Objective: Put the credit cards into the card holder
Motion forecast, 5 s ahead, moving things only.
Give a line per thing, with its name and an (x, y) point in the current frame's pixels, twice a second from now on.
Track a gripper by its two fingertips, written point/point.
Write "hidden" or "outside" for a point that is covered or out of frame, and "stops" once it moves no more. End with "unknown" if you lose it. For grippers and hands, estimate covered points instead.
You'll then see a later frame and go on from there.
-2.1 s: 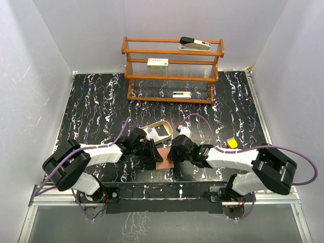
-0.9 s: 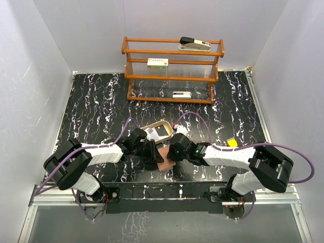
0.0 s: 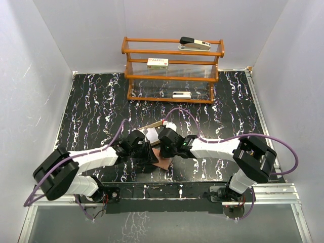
robot's left gripper: (156, 161)/(158, 160) (150, 160)/(152, 159) (153, 156)/(155, 156) (155, 155)/(156, 154) stops
robot's right gripper: (161, 155)/(162, 155) (162, 157)/(164, 157) (165, 150)/(168, 150) (162, 151)/(165, 150) (160, 149)/(162, 148) (160, 150)/(162, 149) (161, 152)/(163, 151) stops

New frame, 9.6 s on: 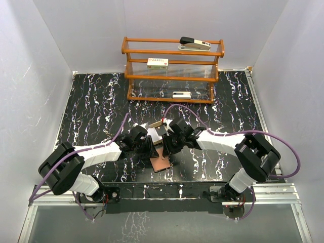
robot's left gripper: (156, 156)/(158, 155) (157, 155)/(159, 155) (158, 155)/(160, 154) (159, 155)/(161, 154) (161, 154)/(162, 154) (161, 154)/(162, 154) (161, 154)/(163, 154) (161, 154)/(162, 153) (150, 156)/(153, 155) (151, 161)/(154, 160) (152, 160)/(154, 160)

